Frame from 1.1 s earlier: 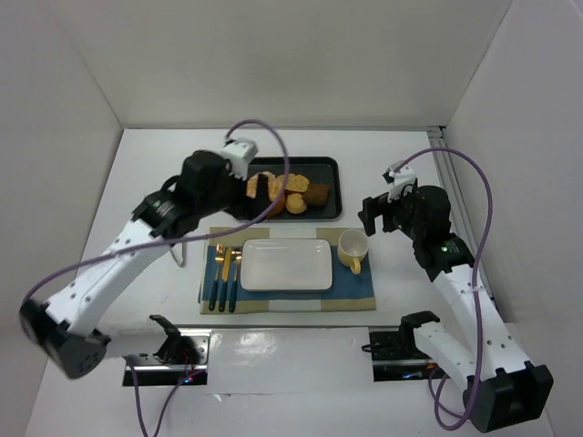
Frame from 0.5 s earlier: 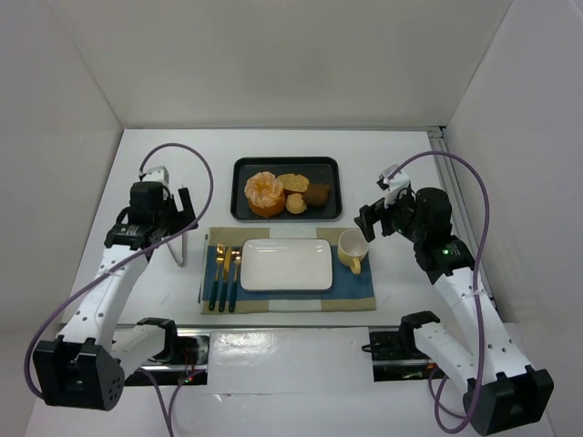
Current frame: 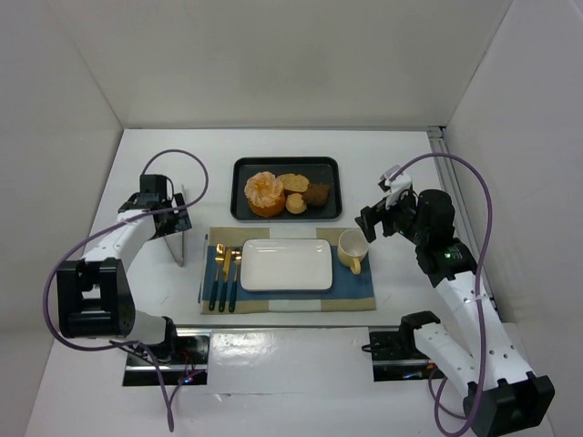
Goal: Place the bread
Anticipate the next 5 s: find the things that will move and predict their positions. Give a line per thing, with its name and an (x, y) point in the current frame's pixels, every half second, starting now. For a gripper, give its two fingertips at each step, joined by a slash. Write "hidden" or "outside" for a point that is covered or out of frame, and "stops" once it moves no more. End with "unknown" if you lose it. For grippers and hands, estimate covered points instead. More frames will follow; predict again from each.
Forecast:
metal tongs: (174, 225) (174, 225) (174, 225) (175, 224) (185, 215) (197, 203) (245, 217) (272, 224) (278, 221) (271, 216) (264, 212)
left gripper: (161, 213)/(185, 209) (160, 221)/(187, 217) (157, 227)/(188, 222) (159, 227)/(187, 223) (173, 218)/(194, 215) (189, 206)/(204, 205) (238, 214)/(249, 223) (265, 219)/(272, 236) (271, 219)/(279, 232) (265, 213)/(272, 226) (259, 207)/(264, 220)

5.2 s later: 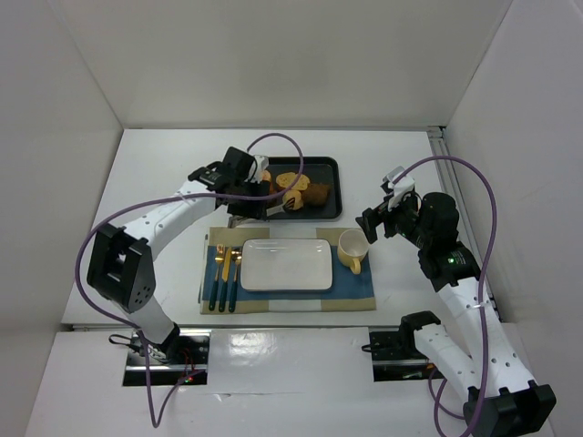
metal tongs: (261, 210) (265, 209) (270, 206) (273, 206) (272, 208) (267, 228) (263, 261) (261, 276) (217, 246) (173, 221) (172, 229)
small round bun: (293, 200) (293, 198) (294, 195) (294, 194) (291, 196) (293, 217) (294, 251) (291, 268) stops
left gripper: (256, 204)/(261, 218) (260, 202)/(265, 217) (265, 200)/(269, 214) (266, 199)/(272, 213) (265, 200)/(272, 214) (262, 222)/(268, 237) (261, 255)/(265, 273) (260, 266)/(263, 287) (212, 241)/(223, 253) (163, 223)/(184, 223) (158, 232)/(186, 229)

